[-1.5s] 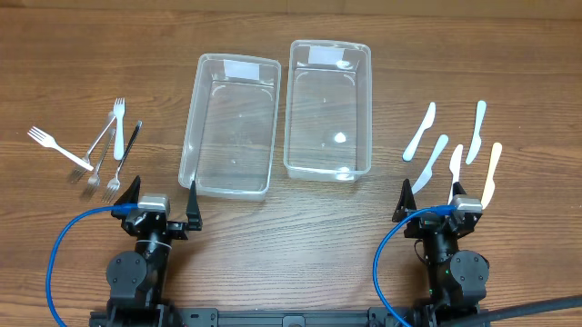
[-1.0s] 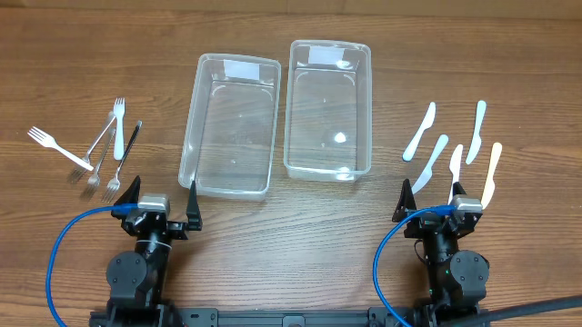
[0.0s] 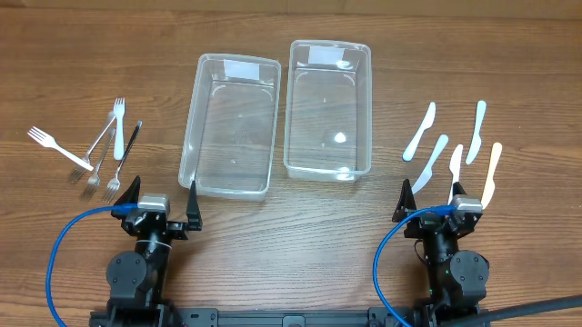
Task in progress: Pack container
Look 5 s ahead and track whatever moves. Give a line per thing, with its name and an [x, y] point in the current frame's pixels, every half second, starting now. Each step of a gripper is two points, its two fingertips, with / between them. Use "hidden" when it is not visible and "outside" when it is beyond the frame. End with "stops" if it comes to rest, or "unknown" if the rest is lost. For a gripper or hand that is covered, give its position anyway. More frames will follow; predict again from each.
clear plastic container: [328, 111] [328, 111] [328, 111] [328, 111] [328, 111] [328, 111] [328, 111] [328, 111] [328, 115] [327, 127] [327, 130]
robot's left gripper: [141, 179]/[192, 183] [141, 179]/[192, 183] [141, 179]/[192, 183] [141, 179]/[192, 183] [141, 179]/[192, 183] [143, 183]/[192, 185] [115, 165]/[174, 162] [163, 175]/[165, 175] [196, 199]/[196, 199] [210, 198]/[210, 198] [209, 180]/[209, 181]
robot's right gripper: [406, 182]/[453, 185] [406, 182]/[453, 185] [406, 182]/[453, 185] [406, 182]/[453, 185] [405, 183]/[452, 184] [398, 185]/[441, 186] [397, 147]/[441, 151] [360, 126]/[360, 126] [338, 167]/[338, 167] [337, 189]/[337, 189] [334, 155]/[337, 154]

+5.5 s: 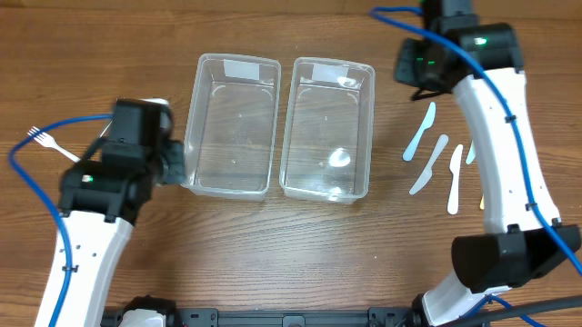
robot's left gripper: [166, 157]/[166, 157] [149, 148]/[150, 148] [151, 148]/[151, 148] [151, 148]/[152, 148] [151, 148]/[152, 148] [152, 148]/[152, 148] [153, 148]/[154, 147] [153, 148]/[154, 148] [153, 148]/[155, 148] [148, 149]/[162, 147] [142, 150]/[168, 147]
robot's right gripper: [413, 73]/[416, 73] [408, 128]/[411, 129] [378, 137]/[381, 137] [373, 143]/[375, 143] [373, 136]/[376, 136] [423, 57]/[456, 69] [406, 98]/[438, 116] [414, 107]/[445, 125] [405, 123]/[435, 138] [401, 124]/[433, 139] [413, 129]/[427, 135]

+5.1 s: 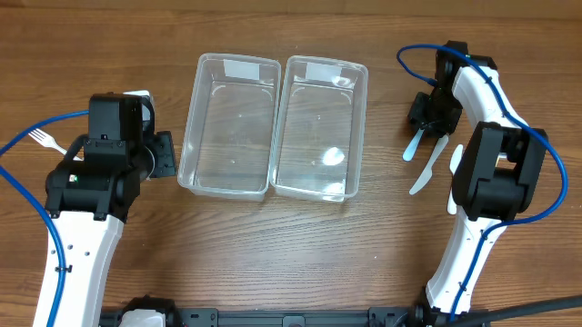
light blue plastic knife: [420, 131] [420, 131] [429, 95] [346, 74] [328, 120] [320, 129] stops
robot's right gripper: [414, 129]/[426, 134] [418, 131]/[421, 133] [425, 114]/[427, 115] [346, 78]/[349, 78] [322, 126]/[325, 126] [318, 68]/[356, 70] [460, 60]/[496, 87] [422, 134]/[454, 154] [410, 147]/[441, 166] [408, 149]/[441, 168] [417, 155]/[435, 165]

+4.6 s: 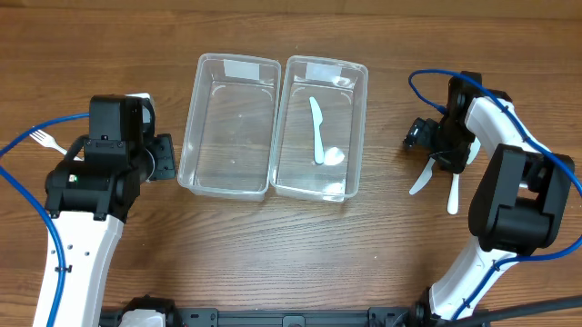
grey-blue plastic knife: [429, 164] [428, 163] [426, 163] [424, 160] [364, 112] [331, 130] [305, 148] [294, 153] stops
robot's right gripper: [408, 149]/[441, 168] [420, 156]/[433, 164] [424, 159]/[429, 161] [425, 160]/[427, 161] [375, 88]/[378, 88] [322, 131]/[325, 131] [319, 104]/[342, 103] [472, 75]/[510, 94] [443, 149]/[480, 167] [426, 170]/[462, 182] [426, 168]/[461, 178]

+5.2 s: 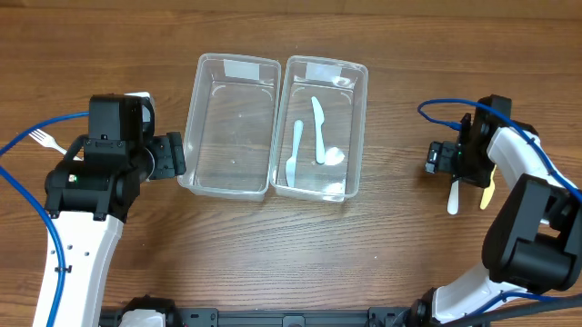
white plastic knife: [455, 179] [455, 179] [454, 178] [452, 177] [452, 167] [453, 153] [396, 112] [341, 115] [318, 136] [314, 141] [314, 141]
robot's right gripper: [428, 169]/[464, 179] [428, 176]/[464, 187] [438, 177]/[459, 183] [447, 178]/[452, 179] [445, 176]/[448, 177] [450, 164]/[452, 164] [405, 94]/[407, 94] [328, 112]/[330, 112] [315, 132]/[335, 130] [355, 79]/[389, 81] [524, 106]/[556, 128]

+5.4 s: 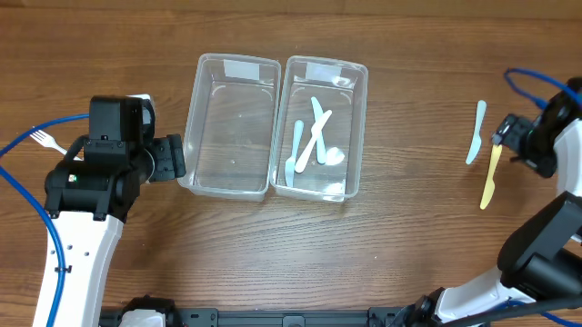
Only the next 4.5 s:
pale yellow plastic knife: [491, 176] [491, 176] [491, 176] [490, 175] [489, 173] [447, 132] [389, 99] [328, 130] [325, 137] [323, 144]
robot's right gripper: [497, 139]/[531, 161] [473, 161]/[504, 180] [481, 165]/[498, 176] [487, 169]/[492, 172] [488, 169]/[491, 172] [483, 153]/[486, 155] [379, 88]/[382, 88] [324, 131]/[327, 131] [317, 96]/[342, 96] [433, 35]/[472, 51]

